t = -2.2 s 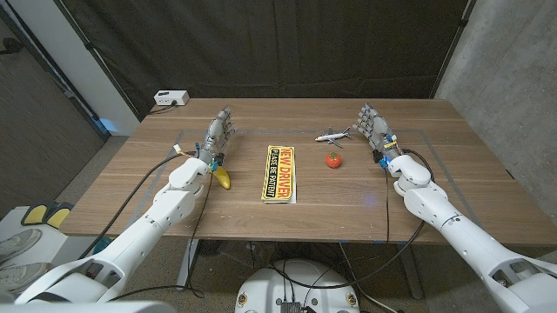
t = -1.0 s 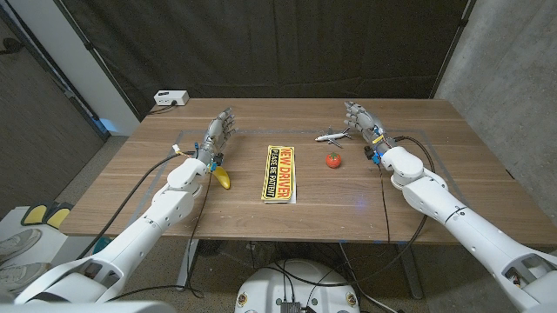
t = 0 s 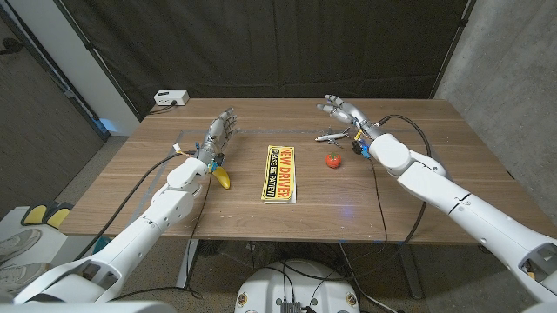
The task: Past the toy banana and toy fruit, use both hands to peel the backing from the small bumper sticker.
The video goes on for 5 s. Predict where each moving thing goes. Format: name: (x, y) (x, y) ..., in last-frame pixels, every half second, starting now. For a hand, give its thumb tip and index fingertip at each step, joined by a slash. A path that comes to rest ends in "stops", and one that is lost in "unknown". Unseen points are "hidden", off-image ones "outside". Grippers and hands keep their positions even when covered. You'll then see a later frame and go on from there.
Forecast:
right hand: (318, 106)/(326, 96) (305, 113)/(313, 99) (295, 120)/(302, 104) (289, 128)/(295, 112) (286, 135)/(292, 118) (282, 143)/(285, 125) (281, 149)/(282, 132) (280, 154)/(281, 138) (279, 160)/(279, 144) (282, 161)/(282, 146) (285, 159)/(286, 146)

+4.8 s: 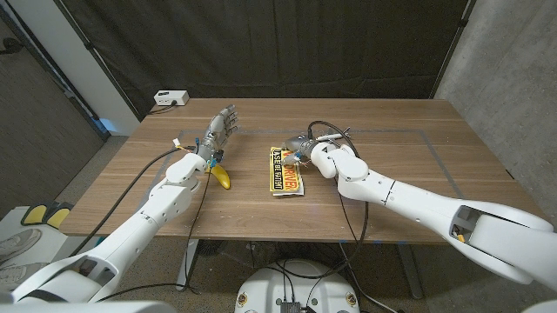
yellow bumper sticker with backing: (285, 170) (289, 165) (285, 154) (283, 137) (289, 119) (295, 107) (299, 102) (299, 98) (295, 96) (293, 96) (290, 96)
left hand: (225, 114)/(234, 105) (225, 114)/(233, 105) (225, 114)/(234, 105) (226, 114)/(237, 106) (231, 114)/(245, 106) (238, 116)/(254, 107) (244, 115)/(260, 105) (248, 114)/(264, 106) (252, 111)/(266, 107) (256, 109)/(269, 107) (258, 106)/(270, 109)
right hand: (283, 161)/(284, 147) (288, 157)/(289, 145) (290, 143)/(294, 134) (294, 127)/(300, 121) (302, 115)/(310, 112) (312, 107)/(321, 107) (316, 103)/(324, 104) (317, 100)/(324, 101) (314, 99)/(321, 100) (311, 98)/(319, 99) (308, 96)/(317, 98)

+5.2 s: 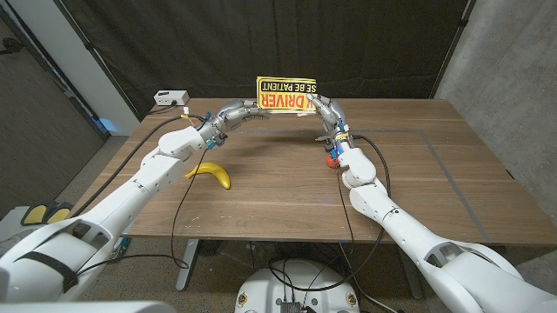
yellow bumper sticker with backing: (289, 96) (289, 92) (276, 97) (268, 100) (267, 102) (268, 105) (274, 109) (280, 112) (284, 114) stops
left hand: (259, 104)/(271, 110) (261, 102)/(272, 109) (260, 99)/(269, 104) (258, 97)/(267, 102) (257, 97)/(266, 102) (258, 98)/(268, 104) (263, 100)/(271, 106) (268, 101)/(275, 107) (270, 102)/(277, 109) stops
right hand: (307, 96)/(316, 97) (307, 95)/(315, 92) (309, 104)/(313, 99) (309, 105)/(310, 100) (303, 103)/(306, 98) (291, 104)/(300, 95) (281, 105)/(293, 93) (275, 103)/(288, 92) (274, 101)/(284, 92) (275, 100)/(283, 93) (280, 98)/(286, 94)

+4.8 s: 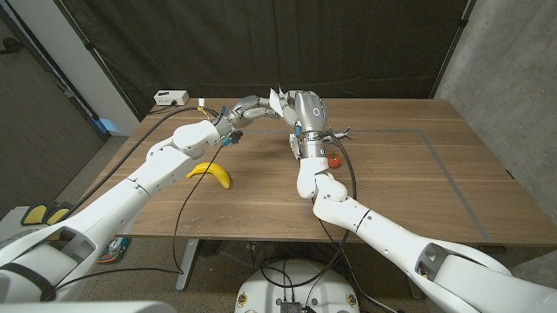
yellow bumper sticker with backing: (286, 116) (286, 112) (291, 105) (294, 104) (298, 102) (301, 101) (302, 101) (303, 101) (305, 100) (311, 105) (338, 140)
left hand: (272, 103)/(279, 112) (273, 104)/(282, 113) (276, 105)/(283, 113) (276, 107)/(282, 114) (275, 109)/(280, 115) (273, 110)/(278, 116) (272, 111)/(276, 117) (271, 111)/(275, 117) (271, 110)/(276, 116) (278, 105)/(287, 110) (278, 106)/(289, 104)
right hand: (278, 99)/(285, 94) (283, 97)/(289, 94) (294, 96)/(299, 92) (304, 93)/(309, 91) (315, 91)/(320, 90) (326, 89)/(331, 89) (331, 89)/(336, 90) (334, 90)/(340, 90) (336, 88)/(342, 88) (332, 83)/(345, 79) (333, 77)/(345, 75)

